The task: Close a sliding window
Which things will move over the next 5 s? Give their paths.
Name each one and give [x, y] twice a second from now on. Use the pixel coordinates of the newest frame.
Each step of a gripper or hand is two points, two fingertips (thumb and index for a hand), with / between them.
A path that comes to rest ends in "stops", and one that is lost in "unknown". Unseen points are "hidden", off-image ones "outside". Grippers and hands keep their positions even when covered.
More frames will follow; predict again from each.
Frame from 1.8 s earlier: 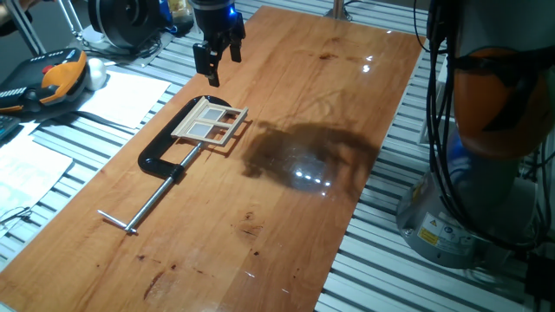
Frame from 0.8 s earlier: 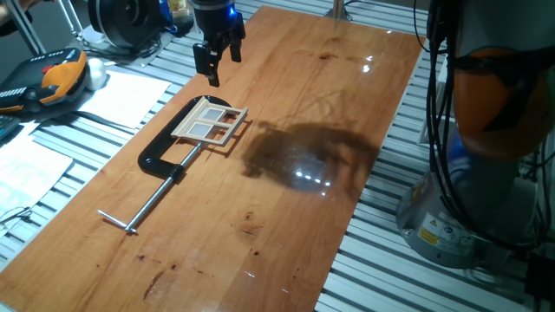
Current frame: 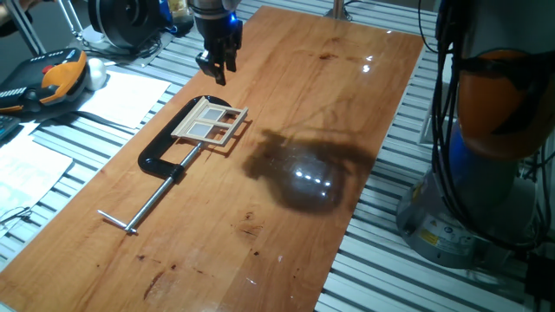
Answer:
gripper: [221, 80]/[231, 69] [226, 76]/[226, 76] [227, 75]/[227, 75] [227, 75]/[227, 75] [226, 76]/[226, 76] stops

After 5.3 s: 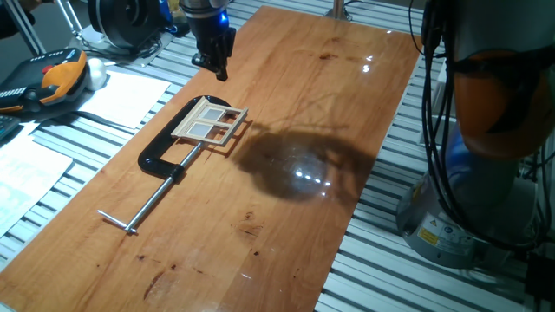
gripper: [222, 76]/[222, 76] [221, 76]/[221, 76] [219, 74]/[219, 74] [221, 79]/[221, 79] [222, 82]/[222, 82] [221, 87]/[221, 87] [219, 88]/[219, 88] [218, 88]/[218, 88] [215, 89]/[215, 89] [211, 90]/[211, 90] [208, 94]/[208, 94]

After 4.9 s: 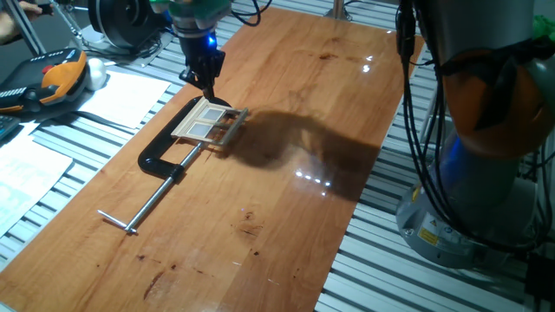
human hand: [41, 11]/[38, 6] [45, 14]/[42, 8] [49, 16]/[46, 10] [47, 21]/[43, 14] [34, 14]/[32, 7] [33, 12]/[31, 5] [33, 12]/[31, 5] [35, 13]/[34, 6] [37, 14]/[37, 7] [39, 13]/[38, 6] [43, 16]/[41, 9]

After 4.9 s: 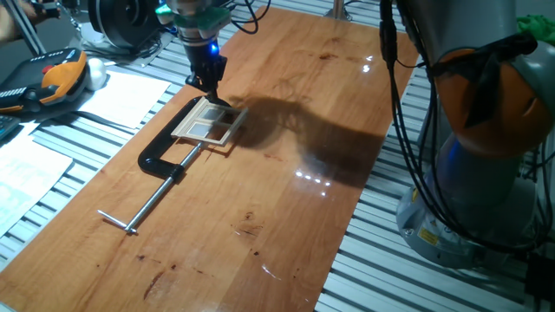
human hand: [42, 16]/[40, 9] [47, 16]/[44, 8] [52, 14]/[48, 7] [50, 12]/[47, 6] [42, 5]/[39, 1] [40, 3]/[37, 0] [43, 6]/[41, 1] [44, 8]/[41, 2] [45, 10]/[42, 3] stops
gripper: [212, 97]/[212, 97] [213, 95]/[213, 95] [212, 94]/[212, 94] [212, 93]/[212, 93] [213, 94]/[213, 94] [213, 94]/[213, 94] [213, 101]/[213, 101] [212, 106]/[212, 106] [211, 108]/[211, 108] stops

